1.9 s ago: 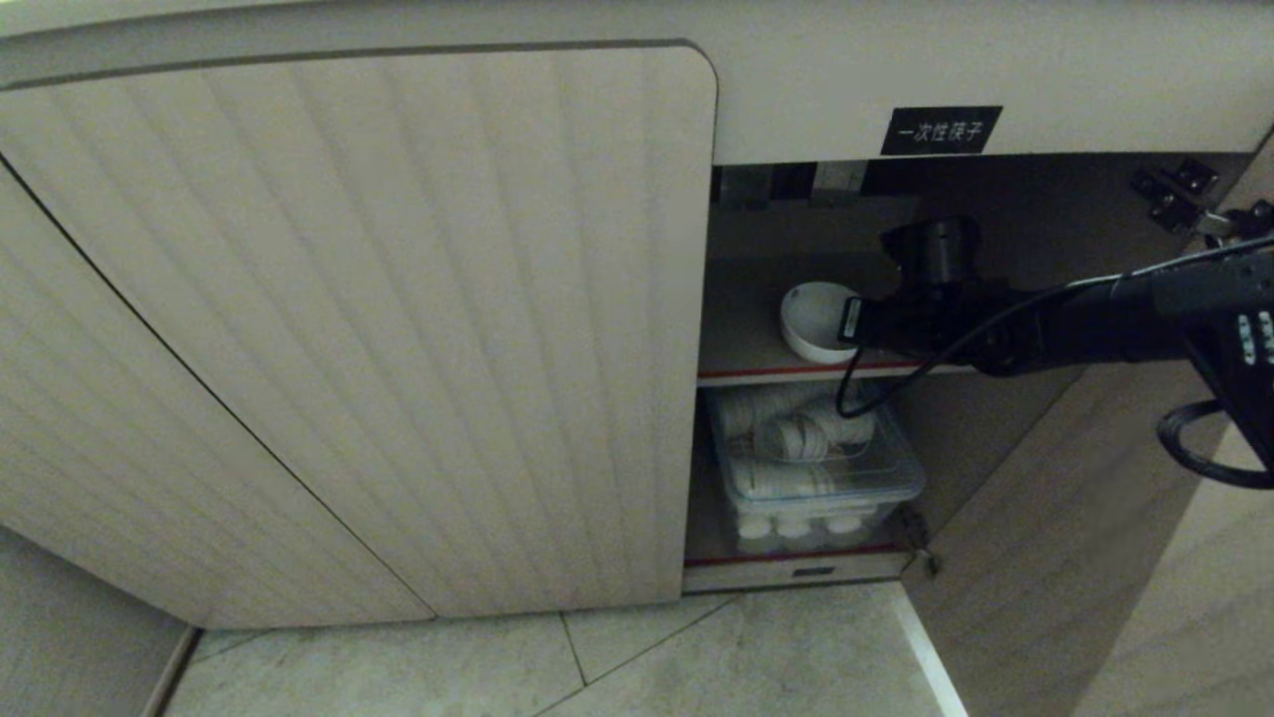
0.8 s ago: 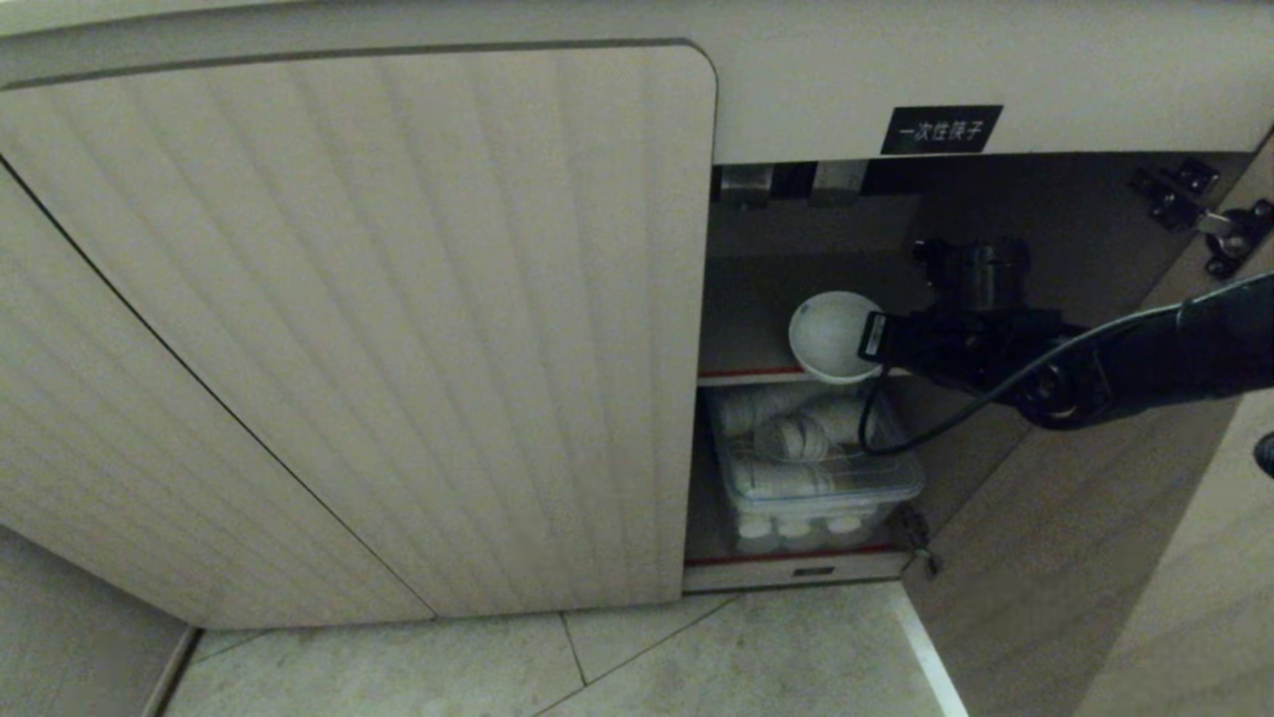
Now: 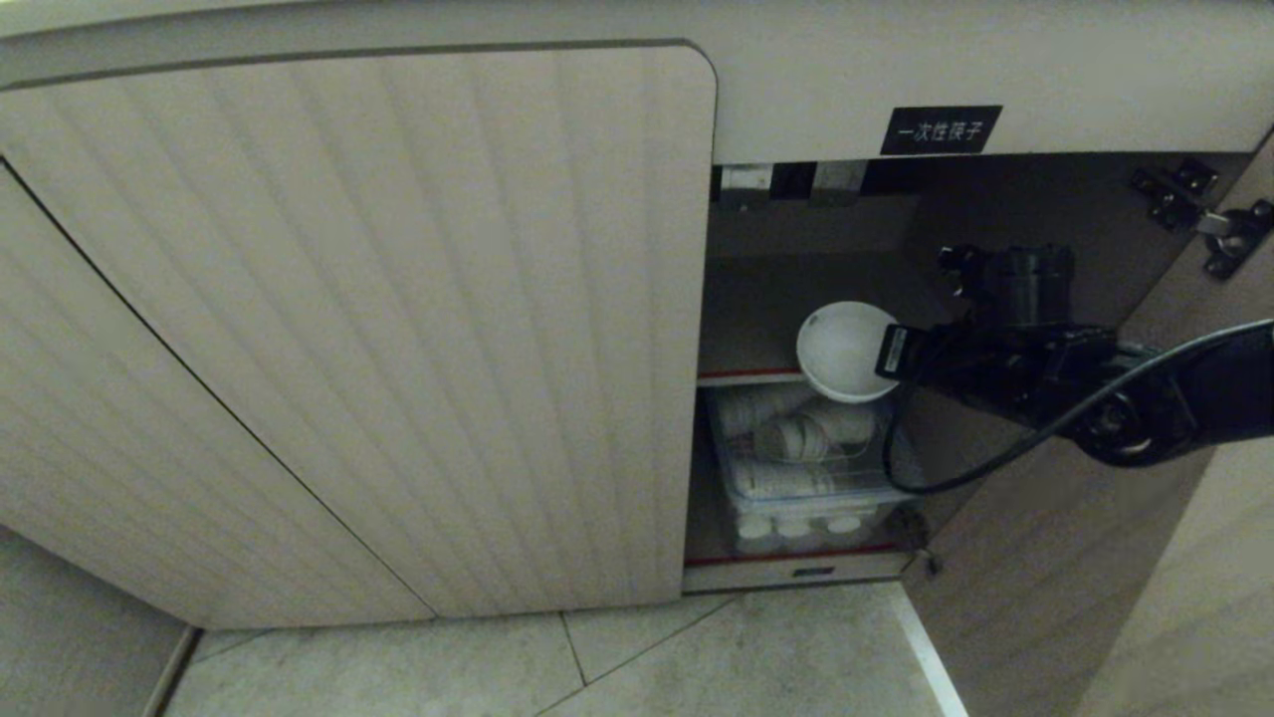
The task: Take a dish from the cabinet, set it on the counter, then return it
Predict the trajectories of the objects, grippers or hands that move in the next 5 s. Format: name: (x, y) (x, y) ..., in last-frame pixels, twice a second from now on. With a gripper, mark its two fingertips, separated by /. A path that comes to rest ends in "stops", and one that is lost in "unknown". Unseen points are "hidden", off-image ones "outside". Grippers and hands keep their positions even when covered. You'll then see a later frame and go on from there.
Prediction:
white bowl: (850, 353) (878, 388) (910, 410) (919, 496) (945, 586) (973, 675) (993, 715) (1008, 715) (1008, 715) (1003, 715) hidden
robot's right gripper: (890, 349)/(898, 350) (920, 384)/(929, 385) (952, 406)/(960, 407) (957, 480)/(966, 480) (979, 592)/(988, 590) (1013, 698)/(1022, 694) outside outside outside outside outside

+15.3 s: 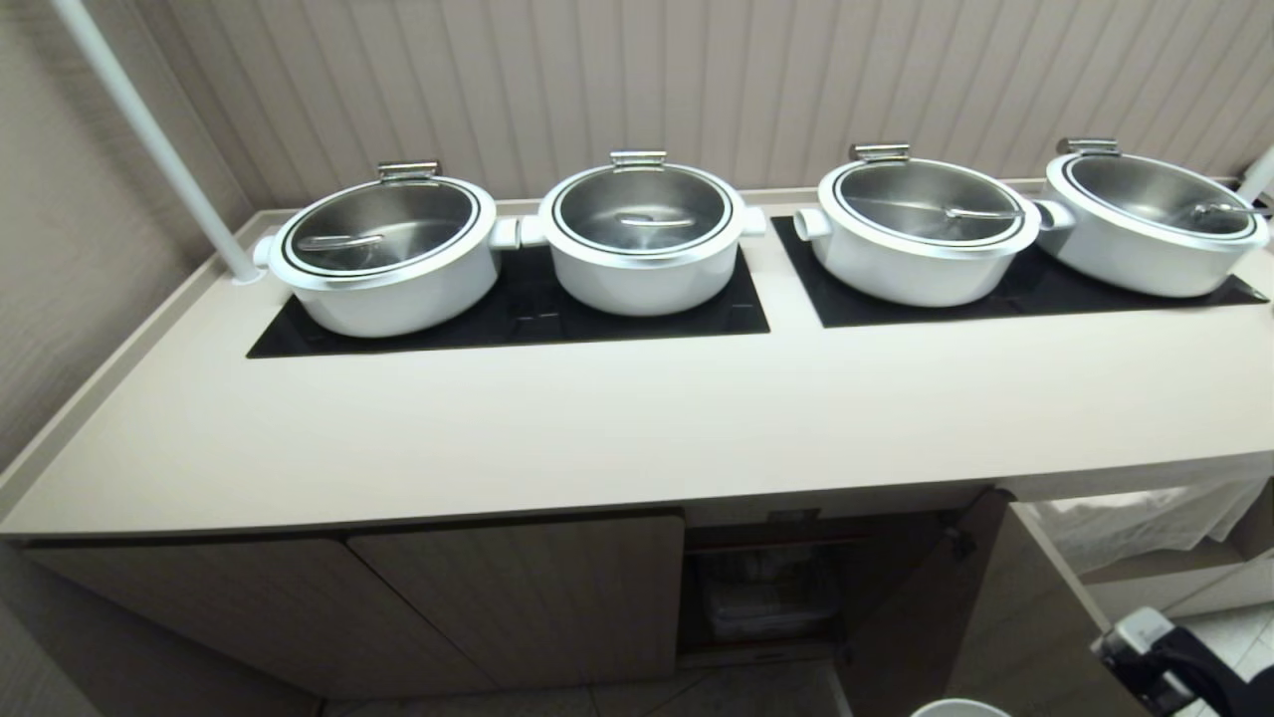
white bowl: (973, 715) (964, 715) (951, 715) (935, 693) (911, 624) (885, 548) (854, 507) (832, 459) (830, 425) (834, 410) (830, 411)
robot's right gripper: outside outside (992, 710)/(1001, 706) (977, 674)/(986, 672) (951, 602)/(961, 602) (930, 536)/(939, 537) (897, 504)/(906, 507) (870, 463)/(878, 466) (871, 428)/(878, 431) (876, 417)/(884, 420) (869, 414)/(876, 418)

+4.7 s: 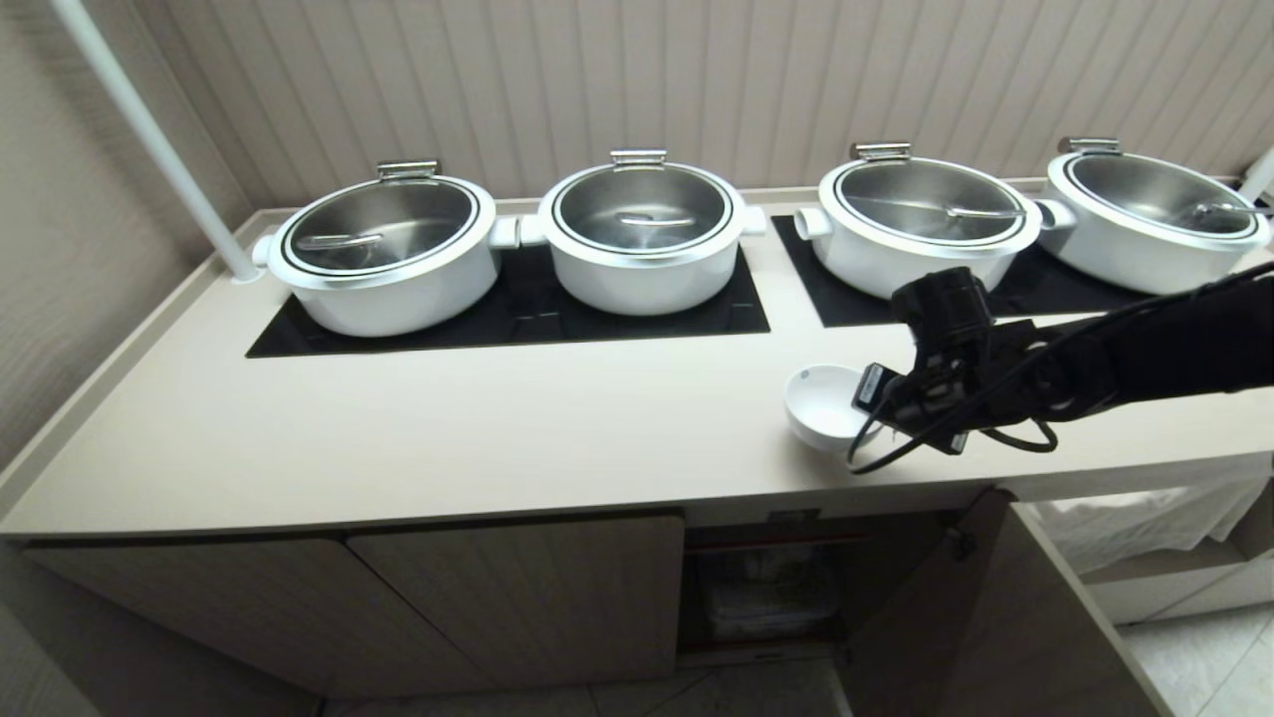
robot's right gripper: (872, 415)/(880, 418) (867, 417)/(874, 420) (863, 420)/(870, 424) (860, 426)/(867, 429) (855, 417)/(862, 420) (855, 416)/(861, 419) (855, 421)/(862, 425) (835, 412)/(884, 435) (823, 407)/(889, 439) (820, 394)/(893, 429) (823, 381)/(900, 414)

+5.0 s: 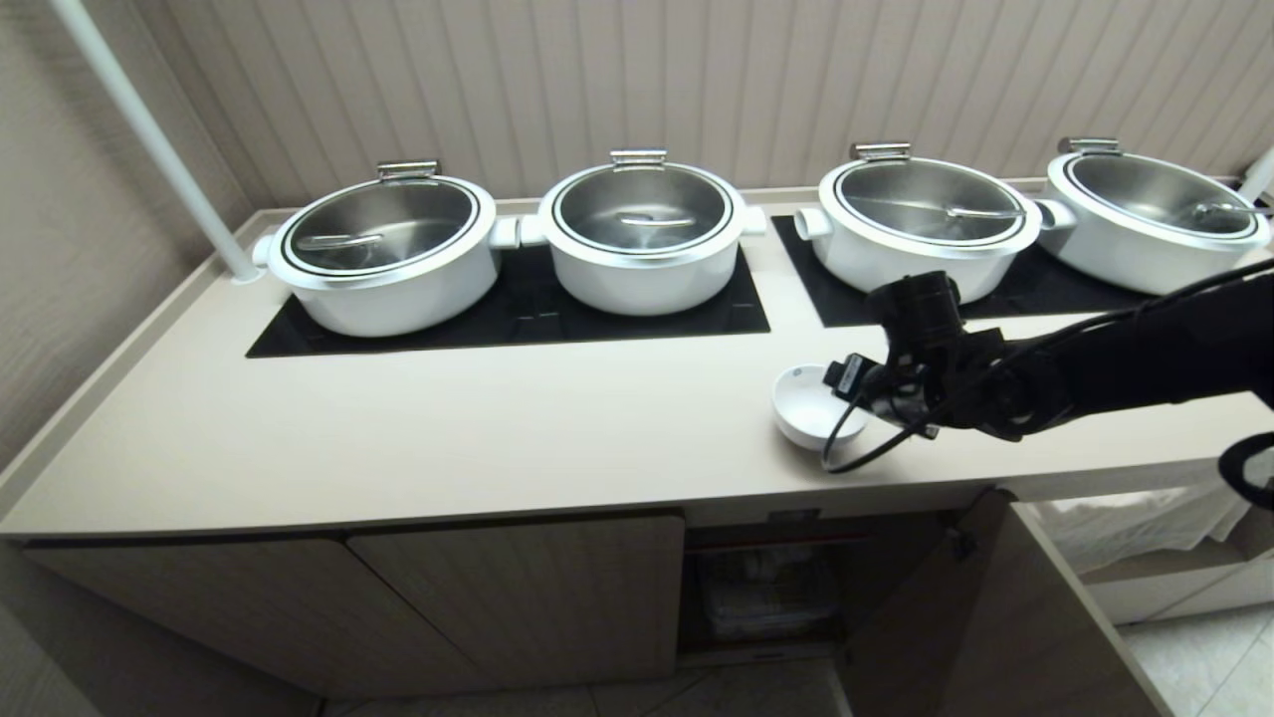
robot's right gripper: (823, 381)/(900, 414) (836, 369)/(894, 381) (886, 364)/(890, 364) (951, 413)/(954, 413) (1081, 604)/(1085, 604) outside outside outside stops

